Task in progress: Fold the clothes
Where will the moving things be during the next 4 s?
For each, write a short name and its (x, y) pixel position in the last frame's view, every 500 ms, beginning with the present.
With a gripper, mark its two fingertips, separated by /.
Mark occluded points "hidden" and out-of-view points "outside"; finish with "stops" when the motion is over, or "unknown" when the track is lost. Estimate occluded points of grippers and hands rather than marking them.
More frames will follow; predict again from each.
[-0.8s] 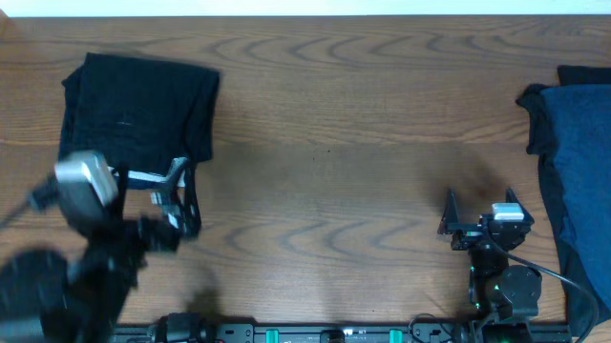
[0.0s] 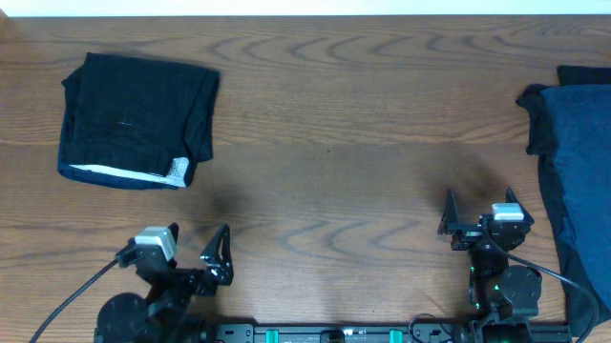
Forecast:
robot's left gripper: (158, 209)/(211, 206) (152, 177)/(207, 177) (142, 187)/(193, 176) (146, 199)/(194, 184) stops

